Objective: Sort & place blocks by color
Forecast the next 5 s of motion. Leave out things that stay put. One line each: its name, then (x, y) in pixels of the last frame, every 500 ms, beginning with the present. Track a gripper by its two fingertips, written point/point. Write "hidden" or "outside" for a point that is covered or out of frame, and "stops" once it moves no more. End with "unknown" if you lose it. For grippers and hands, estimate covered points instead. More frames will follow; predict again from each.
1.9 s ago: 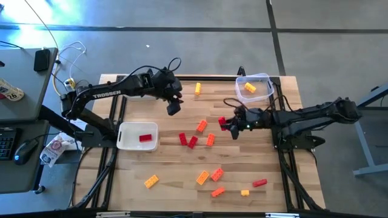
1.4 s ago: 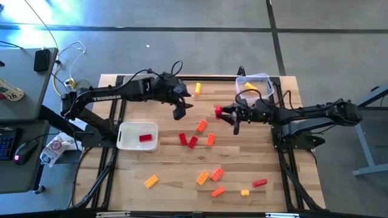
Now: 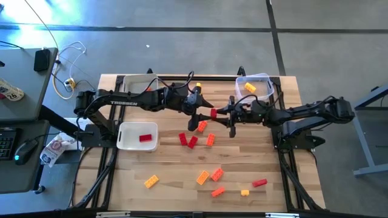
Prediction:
red block: (213, 114) (212, 114) (205, 116) (189, 118) (171, 121) hidden hidden hidden (138, 137) (138, 136) (143, 133)
robot's left gripper: (214, 108)/(213, 118) (214, 110)/(213, 117) (210, 115)/(209, 119) (191, 114)/(191, 118) (169, 116)/(169, 120) (158, 123)/(160, 127) (145, 125)/(147, 129) (143, 130)/(145, 134) (142, 132)/(144, 136) stops
robot's right gripper: (212, 118)/(212, 113) (211, 118)/(211, 113) (211, 120)/(211, 113) (211, 121)/(211, 114) (208, 121)/(208, 114) (208, 128)/(207, 120) (208, 133)/(205, 127) (209, 140)/(204, 134) (211, 143)/(206, 138) (213, 141)/(208, 137) (214, 141)/(208, 137)

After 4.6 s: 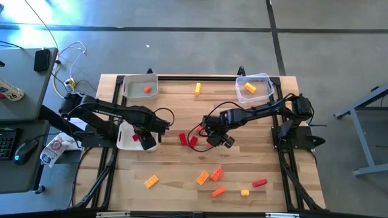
red block: (138, 136) (144, 133) (146, 130) hidden (146, 130) stops
orange block: (210, 139) (210, 139) hidden hidden (198, 135) (190, 120) (181, 108) (179, 104) (179, 103) (175, 104) hidden
robot's left gripper: (141, 131)/(143, 137) (140, 133)/(143, 140) (145, 130)/(147, 138) (146, 119)/(149, 126) (155, 105)/(158, 113) (161, 101)/(163, 109) (172, 102)/(174, 110) (175, 101)/(176, 110) (177, 100)/(178, 108) (176, 100)/(177, 105) (162, 96)/(164, 100)
robot's right gripper: (214, 141)/(208, 137) (213, 141)/(208, 137) (213, 141)/(207, 137) (213, 139)/(209, 136) (207, 137)/(205, 134) (194, 120)/(192, 116) (184, 110)/(182, 105) (182, 105)/(181, 101) (180, 106)/(179, 101) (180, 107)/(180, 101) (191, 116)/(188, 107)

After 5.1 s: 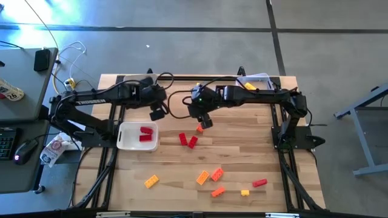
robot's left gripper: (160, 95)/(162, 99) (146, 87)/(148, 91) (144, 81)/(147, 83) (145, 84)/(149, 87) (142, 86)/(146, 90) (140, 91)/(146, 96) (148, 97)/(153, 102) (150, 101)/(155, 107) (150, 101)/(155, 107) (151, 101)/(155, 107) (160, 103)/(160, 111)
robot's right gripper: (192, 117)/(190, 108) (201, 126)/(198, 118) (204, 127)/(200, 119) (204, 128)/(202, 120) (205, 145)/(201, 137) (205, 163)/(199, 155) (203, 173)/(198, 164) (204, 177)/(199, 169) (207, 180)/(201, 173) (204, 178)/(202, 174) (196, 159)/(195, 155)

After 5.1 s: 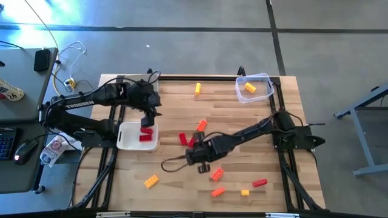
yellow block: hidden (202, 107) hidden hidden hidden hidden hidden (247, 91) stops
robot's left gripper: (161, 106)/(161, 114) (163, 112)/(163, 120) (163, 117)/(163, 126) (167, 117)/(167, 126) (172, 117)/(172, 126) (177, 121)/(175, 130) (177, 123)/(178, 131) (179, 125)/(180, 133) (181, 125)/(178, 133) (184, 127)/(178, 134) (186, 134)/(180, 140)
robot's right gripper: (194, 154)/(193, 150) (202, 118)/(203, 114) (226, 84)/(230, 81) (243, 77)/(247, 75) (248, 79)/(252, 77) (248, 85)/(251, 83) (246, 90)/(249, 88) (245, 90)/(252, 86) (249, 90)/(256, 85) (243, 89)/(251, 84) (233, 94)/(240, 89)

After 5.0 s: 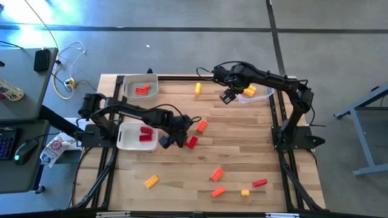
red block: (183, 139) hidden hidden hidden hidden hidden hidden hidden hidden hidden (128, 145)
robot's left gripper: (186, 134)/(180, 140) (186, 136)/(180, 141) (187, 136)/(181, 141) (185, 137)/(183, 140) (184, 134)/(181, 138) (177, 133)/(175, 137) (160, 130)/(159, 134) (146, 132)/(145, 137) (141, 134)/(140, 138) (140, 135)/(139, 141) (141, 134)/(139, 141)
robot's right gripper: (233, 94)/(240, 89) (231, 97)/(237, 91) (230, 98)/(237, 92) (227, 104)/(233, 98) (225, 119)/(230, 112) (225, 134)/(228, 125) (224, 144)/(226, 135) (223, 147)/(224, 138) (217, 145)/(219, 135) (213, 143)/(215, 133) (212, 138)/(214, 128)

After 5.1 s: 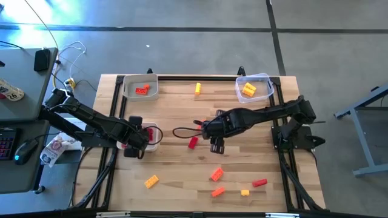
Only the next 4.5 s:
robot's left gripper: (140, 134)/(139, 142) (140, 135)/(139, 143) (145, 136)/(144, 144) (145, 135)/(144, 144) (147, 136)/(145, 144) (147, 136)/(146, 144) (147, 136)/(146, 144) (149, 137)/(147, 145) (150, 137)/(149, 145) (157, 135)/(156, 143)
robot's right gripper: (212, 138)/(214, 129) (212, 130)/(213, 120) (209, 120)/(207, 111) (208, 123)/(204, 115) (207, 127)/(201, 121) (205, 127)/(199, 122) (205, 128)/(199, 123) (205, 130)/(203, 126) (207, 134)/(206, 130) (202, 133)/(201, 129)

